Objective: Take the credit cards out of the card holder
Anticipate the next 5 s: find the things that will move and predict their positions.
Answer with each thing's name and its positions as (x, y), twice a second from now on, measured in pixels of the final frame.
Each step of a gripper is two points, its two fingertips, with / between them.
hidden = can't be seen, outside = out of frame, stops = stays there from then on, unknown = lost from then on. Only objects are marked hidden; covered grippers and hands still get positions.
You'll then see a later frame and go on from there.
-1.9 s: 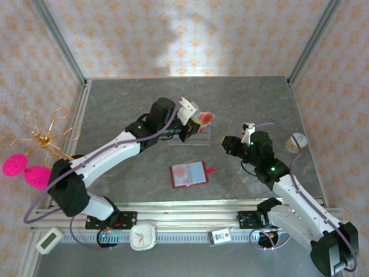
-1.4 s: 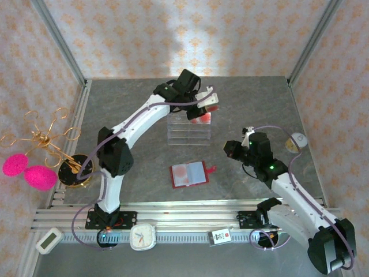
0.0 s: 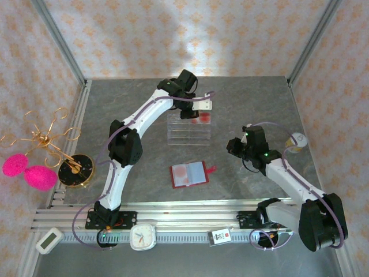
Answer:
robot's left gripper: (197, 114)/(197, 114) (198, 115)/(198, 115) (197, 115)/(197, 117) (201, 101)/(203, 106) (181, 109)/(188, 114) (158, 137)/(165, 136) (162, 150)/(164, 149) (181, 168)/(181, 168) (199, 172)/(199, 172) (176, 170)/(176, 170) (174, 174)/(174, 174)
robot's right gripper: (229, 145)/(229, 145) (229, 145)/(229, 145) (228, 144)/(229, 145) (223, 144)/(230, 147) (187, 163)/(194, 161) (176, 176)/(183, 172) (182, 172)/(182, 172) (183, 169)/(188, 167) (200, 166)/(205, 166) (185, 172)/(187, 172) (186, 178)/(189, 177)

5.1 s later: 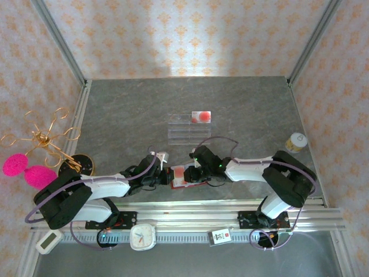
second red and white card: (179, 176) (180, 175) (184, 173) (187, 173) (190, 172) (188, 172) (188, 172) (189, 166) (193, 156) (196, 146) (191, 140)
robot's left gripper: (174, 174)/(174, 174) (175, 173)/(175, 173) (179, 171)/(179, 171) (181, 175)/(181, 175) (178, 173)/(178, 173) (190, 166)/(190, 166) (186, 168)/(186, 168) (185, 171)/(185, 171) (185, 171)/(185, 171) (181, 143)/(186, 144) (183, 140)/(186, 141)
robot's right gripper: (185, 178)/(188, 177) (186, 177)/(186, 177) (191, 174)/(191, 174) (192, 174)/(192, 174) (199, 173)/(199, 173) (197, 169)/(201, 170) (193, 171)/(198, 171) (190, 171)/(194, 172) (200, 169)/(200, 169) (201, 148)/(201, 148) (194, 142)/(194, 142)

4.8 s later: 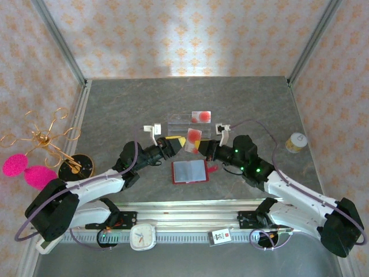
second red and white card: (193, 141) (189, 139) (191, 138) (208, 120) (211, 114) (208, 114) (204, 114) (201, 114) stops
robot's left gripper: (182, 137)/(185, 138) (185, 142)/(186, 142) (188, 141)/(188, 141) (203, 121)/(203, 121) (208, 113)/(208, 113) (201, 111)/(201, 111) (198, 110)/(198, 110) (199, 110)/(199, 110) (198, 112)/(198, 112) (198, 114)/(198, 114) (199, 107)/(199, 112)
robot's right gripper: (196, 142)/(196, 142) (192, 140)/(192, 140) (195, 139)/(199, 138) (222, 136)/(226, 136) (223, 142)/(227, 143) stops

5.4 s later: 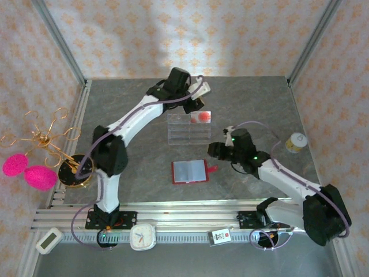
robot's left gripper: (199, 98)/(202, 103) (173, 129)/(179, 132) (159, 143)/(165, 143) (164, 158)/(166, 158) (184, 167)/(184, 167) (193, 170)/(193, 170) (172, 173)/(172, 173) (169, 174)/(169, 174) (170, 173)/(170, 173) (170, 172)/(170, 172) (177, 170)/(177, 170)
robot's right gripper: (209, 148)/(215, 149) (179, 168)/(186, 165) (176, 173)/(182, 169) (181, 169)/(181, 169) (185, 166)/(190, 165) (199, 162)/(204, 162) (179, 170)/(182, 170) (181, 172)/(184, 172) (182, 172)/(183, 172) (188, 169)/(188, 169) (186, 169)/(189, 169)

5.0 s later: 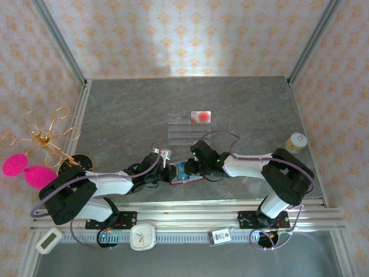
first blue card: (182, 171) (184, 170) (186, 158) (189, 146) (191, 134) (193, 125) (197, 115) (204, 117) (202, 118) (201, 120) (201, 122)
robot's left gripper: (177, 170)/(177, 170) (179, 171)/(179, 171) (179, 171)/(179, 171) (179, 145)/(184, 146) (182, 138)/(185, 138) (183, 138)/(183, 138) (191, 116)/(191, 116) (200, 116)/(200, 116) (197, 115)/(197, 115) (197, 118)/(197, 118) (197, 122)/(197, 122)
robot's right gripper: (186, 169)/(189, 169) (184, 170)/(188, 170) (196, 166)/(196, 166) (198, 144)/(198, 144) (194, 135)/(194, 135) (191, 135)/(192, 135) (216, 136)/(220, 137) (224, 137)/(229, 138) (232, 134)/(237, 137) stops

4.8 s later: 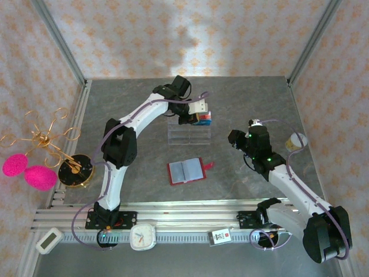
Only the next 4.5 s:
robot's left gripper: (197, 120)/(197, 120) (197, 122)/(197, 122) (200, 115)/(201, 118) (184, 113)/(189, 118) (157, 128)/(163, 129) (159, 147)/(159, 147) (175, 165)/(175, 165) (195, 168)/(195, 168) (177, 163)/(177, 163) (174, 169)/(174, 169)
robot's right gripper: (232, 133)/(236, 135) (232, 133)/(236, 135) (227, 133)/(233, 136) (186, 158)/(194, 156) (173, 171)/(180, 167) (179, 167)/(179, 167) (181, 165)/(183, 164) (198, 160)/(203, 160) (183, 162)/(186, 161) (183, 167)/(186, 167)

